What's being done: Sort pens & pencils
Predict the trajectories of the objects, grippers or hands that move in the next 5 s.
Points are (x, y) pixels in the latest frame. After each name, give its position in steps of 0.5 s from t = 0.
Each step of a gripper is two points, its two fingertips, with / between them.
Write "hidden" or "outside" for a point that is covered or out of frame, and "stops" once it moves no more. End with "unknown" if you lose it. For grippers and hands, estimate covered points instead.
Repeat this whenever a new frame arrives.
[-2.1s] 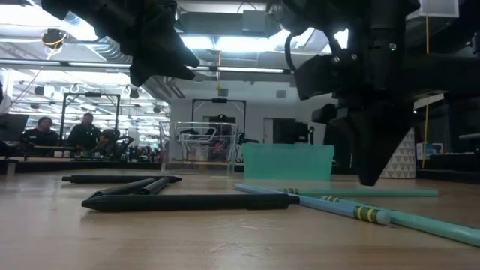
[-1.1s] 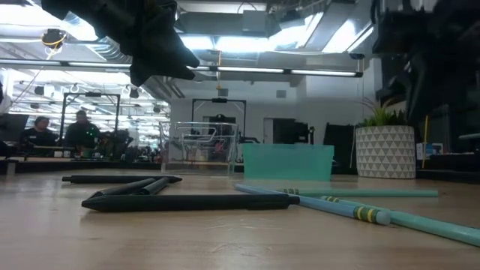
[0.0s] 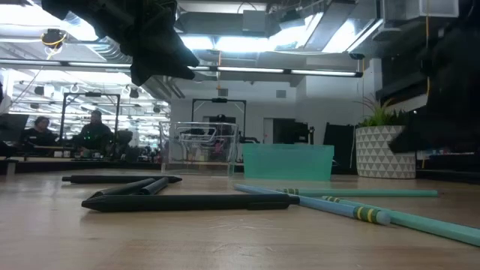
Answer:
green pencil: (359, 193) (359, 193) (359, 193) (353, 190) (351, 190) (349, 190) (349, 190) (349, 190) (349, 191) (349, 191) (348, 185)
robot's left gripper: (195, 75)/(197, 65) (211, 49)/(210, 35) (219, 48)/(219, 34) (219, 45)/(219, 31) (224, 55)/(223, 40) (284, 142)/(287, 137) (279, 165)/(287, 162) (280, 163)/(289, 160) (285, 159)/(294, 155) stops
robot's right gripper: (392, 158)/(393, 159) (405, 183)/(406, 183) (404, 196)/(404, 196) (399, 193)/(399, 193) (398, 197)/(398, 197) (396, 195)/(396, 195) (395, 193)/(395, 193) (390, 149)/(390, 149) (414, 175)/(414, 175) (407, 182)/(407, 182) (398, 190)/(398, 190)

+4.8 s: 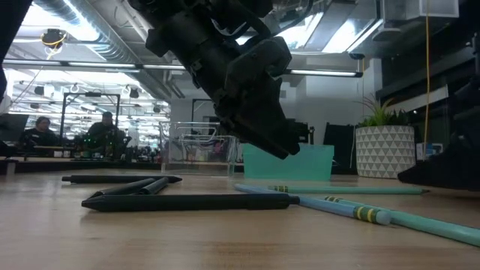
green pencil: (349, 191) (347, 175) (347, 175) (347, 175) (347, 175) (347, 175) (346, 175) (346, 175) (346, 175) (345, 175) (333, 138)
robot's left gripper: (287, 156)/(296, 153) (287, 156)/(296, 153) (301, 144)/(311, 138) (345, 30)/(356, 14) (333, 48)/(343, 35) (306, 108)/(318, 96) (296, 162)/(309, 155) (292, 183)/(305, 179) (301, 179)/(307, 177) (303, 178)/(304, 178) (303, 156)/(304, 155)
robot's right gripper: (401, 187)/(401, 187) (398, 195)/(398, 195) (397, 196)/(397, 196) (397, 197)/(397, 197) (397, 197)/(397, 197) (397, 197)/(397, 197) (397, 196)/(397, 196) (397, 196)/(397, 196) (397, 196)/(397, 196) (399, 186)/(400, 186) (391, 13)/(393, 16)

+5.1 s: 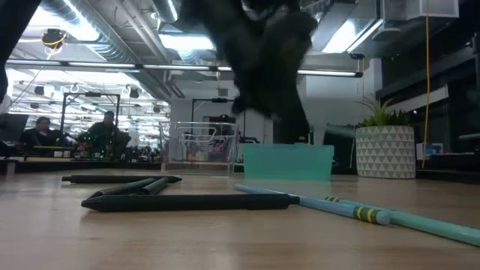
green pencil: (330, 129) (289, 84) (289, 114) (289, 145) (289, 175) stops
robot's left gripper: (302, 131)/(303, 130) (272, 83)/(273, 83) (270, 113)/(271, 113) (277, 126)/(280, 125) (280, 118)/(285, 115) (261, 64)/(265, 61) (217, 29)/(221, 26) outside (146, 27)/(147, 24) (175, 52)/(174, 46) (179, 73)/(176, 59)
robot's right gripper: outside outside outside outside outside outside outside outside (412, 21)/(406, 33) (402, 37)/(384, 58) (354, 57)/(341, 77)

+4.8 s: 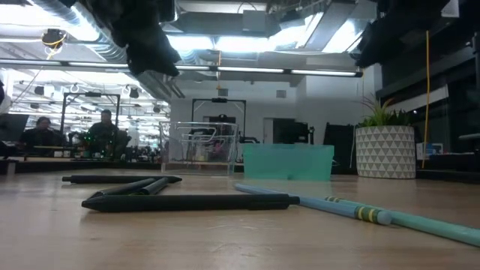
green pencil: (408, 220) (408, 220) (408, 220) (408, 220) (408, 220) (408, 220) (406, 218) (410, 213) (416, 210) (421, 204) (424, 197)
robot's right gripper: (373, 52)/(359, 71) (377, 77)/(352, 99) (466, 141)/(396, 163) (468, 213)/(383, 199) (405, 211)/(376, 205) (400, 215)/(379, 207) (393, 248)/(367, 225) (397, 255)/(380, 230) (405, 259)/(376, 232) (399, 220)/(365, 203) (371, 190)/(341, 181)

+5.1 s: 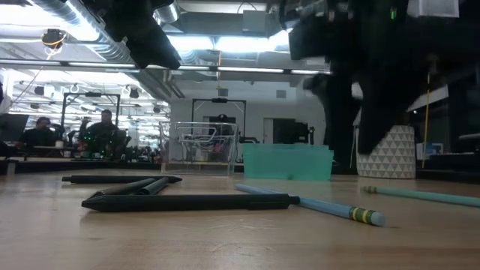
green pencil: (425, 196) (436, 192) (441, 191) (440, 191) (437, 192) (433, 193) (428, 196) (426, 200) stops
robot's left gripper: (179, 66)/(174, 53) (175, 60)/(168, 45) (180, 52)/(173, 36) (181, 51)/(174, 35) (181, 52)/(173, 35) (181, 52)/(173, 36) (181, 52)/(173, 36) (181, 50)/(175, 33) (190, 37)/(184, 18) (191, 36)/(185, 17) (201, 23)/(197, 3)
robot's right gripper: (360, 165)/(333, 159) outside outside outside outside outside/(470, 210) outside/(462, 218) outside/(471, 226) outside/(452, 200) outside outside

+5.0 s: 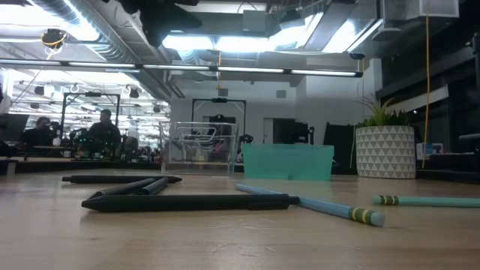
robot's left gripper: (201, 23)/(197, 3) (230, 20)/outside (298, 8)/outside (313, 1)/outside outside outside outside outside (287, 0)/outside outside outside

